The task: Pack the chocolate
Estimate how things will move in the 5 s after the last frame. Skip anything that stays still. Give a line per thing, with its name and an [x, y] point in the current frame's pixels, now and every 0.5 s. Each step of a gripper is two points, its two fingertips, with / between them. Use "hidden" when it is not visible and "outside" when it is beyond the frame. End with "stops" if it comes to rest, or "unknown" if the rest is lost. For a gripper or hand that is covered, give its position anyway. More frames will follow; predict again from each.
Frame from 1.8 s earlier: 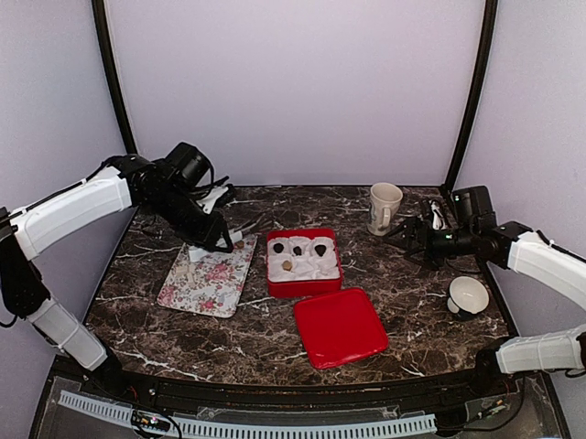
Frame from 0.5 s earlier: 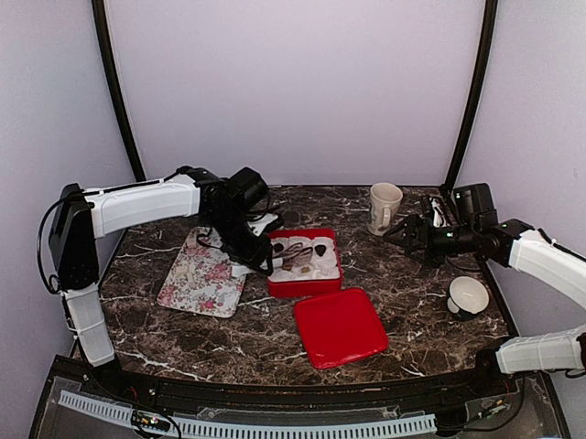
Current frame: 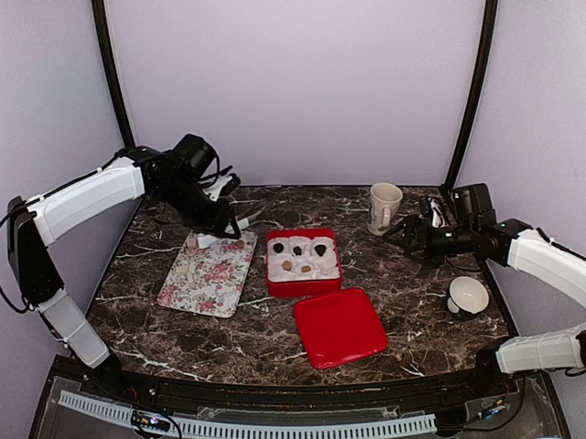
white-handled metal tongs: [231, 227] [201, 240] [215, 248] [217, 251] [219, 248] [225, 238] [268, 255] [290, 265] [293, 266] [278, 254] [227, 222]
round caramel chocolate: [239, 244] [239, 244] [239, 244] [239, 244] [242, 239] [251, 223] [302, 241] [323, 254] [325, 257] stops
robot's left gripper: [228, 236]/[239, 237] [199, 246]/[211, 246] [205, 257]/[217, 258] [209, 262]/[219, 262] [207, 257]/[216, 258] [212, 240]/[221, 241] [265, 265]/[274, 269] [279, 275]/[287, 279] [281, 277]/[290, 281] [282, 273]/[292, 278] [223, 231]/[234, 232]

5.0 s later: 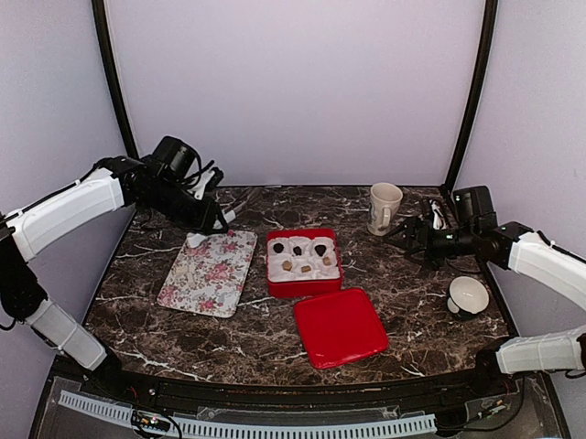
white-handled metal tongs: [223, 219] [172, 240] [170, 247] [172, 249] [174, 251] [178, 251] [182, 244] [185, 236] [236, 238] [277, 263] [287, 270]
white chocolate piece: hidden [191, 242] [191, 242] [191, 242] [191, 242] [195, 241] [201, 233] [206, 224] [271, 221] [318, 252] [325, 262]
robot's left gripper: [217, 230]/[228, 231] [165, 250]/[177, 248] [163, 259]/[173, 255] [163, 262]/[174, 258] [162, 262]/[174, 259] [166, 262]/[177, 259] [169, 262]/[179, 261] [177, 248]/[186, 246] [227, 247]/[235, 247] [267, 278]/[274, 279] [274, 283]/[281, 283]

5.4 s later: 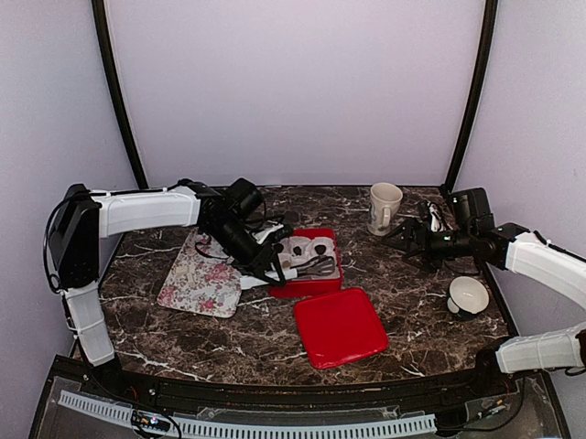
white-handled metal tongs: [288, 273] [290, 275] [290, 272] [254, 237] [218, 257] [182, 278] [169, 285] [174, 280] [180, 258] [220, 244] [260, 247]
white chocolate piece: [191, 270] [191, 270] [191, 270] [191, 270] [191, 270] [191, 270] [191, 270] [193, 269] [201, 246] [251, 231] [299, 237]
robot's left gripper: [277, 285]/[284, 285] [278, 286]/[286, 286] [280, 283]/[288, 283] [242, 249]/[251, 248] [175, 281]/[188, 280] [153, 302]/[168, 300] [162, 296]/[177, 293] [166, 293]/[178, 291] [170, 274]/[180, 273] [214, 247]/[221, 246] [250, 258]/[256, 259]

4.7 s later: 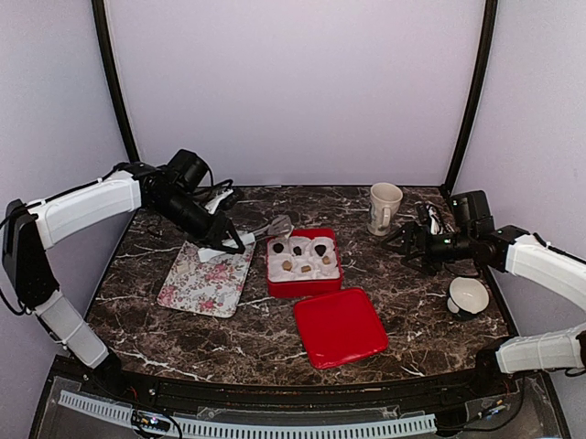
white-handled metal tongs: [246, 240] [265, 256] [270, 269] [270, 270] [250, 255] [208, 236] [168, 265] [164, 271] [164, 275] [166, 276] [171, 265]
white chocolate piece: [284, 226] [305, 248] [310, 265] [308, 271] [308, 275] stops
white chocolate piece: [182, 268] [182, 268] [182, 268] [182, 268] [182, 268] [182, 268] [182, 268] [182, 268] [182, 267] [183, 264] [190, 254]
robot's left gripper: [236, 251]/[243, 251] [258, 271]/[263, 273] [257, 277]/[263, 280] [256, 277]/[264, 282] [255, 272]/[263, 277] [191, 245]/[202, 244] [152, 280]/[166, 277] [151, 286]/[166, 282] [156, 288]/[171, 284] [158, 286]/[170, 284] [161, 277]/[173, 274]

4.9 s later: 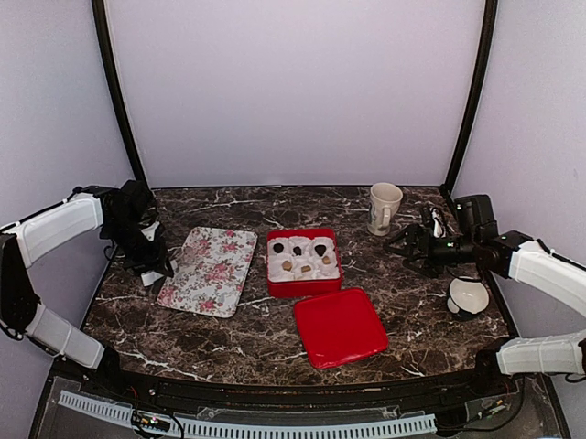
white-handled metal tongs: [168, 267] [191, 244] [241, 262] [251, 271] [250, 270] [236, 256] [184, 255] [186, 276] [190, 285] stops
white chocolate piece: [187, 257] [217, 231] [277, 250] [285, 263] [285, 269] [286, 276] stops
robot's left gripper: [161, 278]/[172, 275] [185, 256]/[195, 253] [230, 274]/[240, 274] [240, 281]/[251, 282] [237, 283]/[250, 285] [222, 257]/[235, 258] [174, 265]/[188, 266] [175, 285]/[191, 286] [175, 294]/[195, 296] [168, 246]/[193, 246] [175, 247]/[200, 248]
robot's right gripper: [385, 246]/[404, 263] [385, 246]/[404, 263] [385, 246]/[404, 263] [385, 247]/[404, 264] [385, 247]/[404, 264] [385, 247]/[404, 264] [385, 247]/[404, 264] [386, 250]/[404, 268] [386, 253]/[405, 271] [380, 283]/[401, 294] [372, 313]/[385, 314]

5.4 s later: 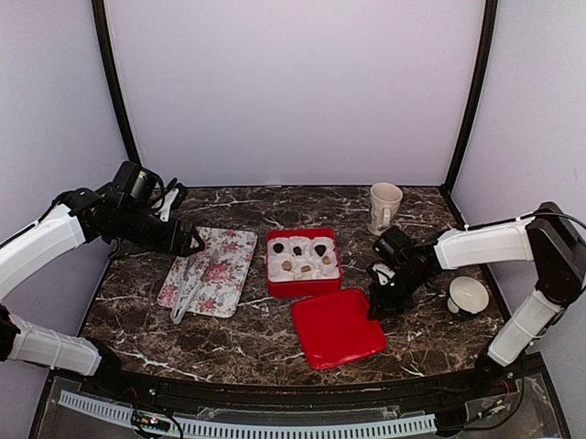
red square lid: [338, 327] [339, 330] [338, 330] [337, 335] [334, 335] [326, 283] [321, 240] [322, 217] [317, 211] [317, 210] [300, 231]
robot's left gripper: [179, 244]/[204, 247] [204, 246]/[227, 259] [270, 289]/[273, 332] [297, 327]/[284, 370] [316, 339]/[308, 358] [315, 333]/[314, 339] [290, 217]/[292, 220] [289, 212]/[289, 212] [279, 207]/[279, 206] [240, 210]/[253, 197] [241, 231]/[258, 222]
robot's right gripper: [369, 317]/[375, 317] [375, 319]/[376, 319] [377, 326]/[377, 326] [372, 333]/[373, 333] [367, 338]/[367, 338] [366, 303]/[377, 306] [404, 226]/[411, 229] [371, 218]/[371, 220] [354, 211]/[354, 212] [349, 205]/[349, 207] [320, 222]/[321, 224]

